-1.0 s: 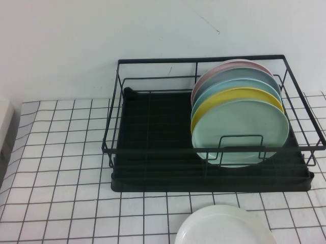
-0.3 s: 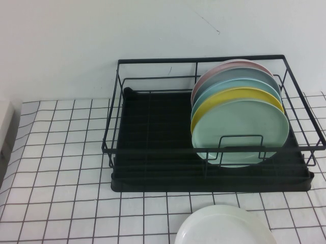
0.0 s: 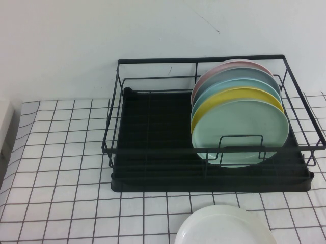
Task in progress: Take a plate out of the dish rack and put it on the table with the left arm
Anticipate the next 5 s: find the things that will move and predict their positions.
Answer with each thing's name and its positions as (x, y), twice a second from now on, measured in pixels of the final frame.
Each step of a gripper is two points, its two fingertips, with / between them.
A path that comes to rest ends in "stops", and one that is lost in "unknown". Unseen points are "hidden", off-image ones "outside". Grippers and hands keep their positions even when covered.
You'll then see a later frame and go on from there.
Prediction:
robot's left gripper: outside outside outside (14, 206)/(14, 206) (89, 149)/(89, 149) (167, 98)/(167, 98) (205, 96)/(215, 112) (201, 92)/(212, 108) (207, 81)/(216, 94) (214, 95)/(222, 109) (210, 92)/(217, 106)

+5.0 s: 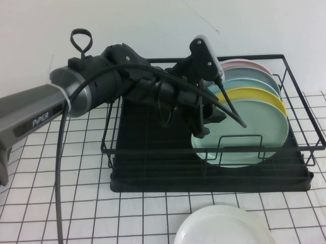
mint green plate: (240, 133) (246, 137) (251, 161) (246, 243) (233, 243) (221, 237) (228, 243) stops
robot's left gripper: (210, 92)/(217, 106) (212, 75)/(215, 79) (202, 109)/(202, 109) (212, 203)/(212, 204) (198, 211)/(198, 211) (188, 202)/(188, 202) (182, 194)/(204, 205) (221, 175)/(221, 175) (185, 201)/(186, 201) (170, 187)/(171, 188) outside

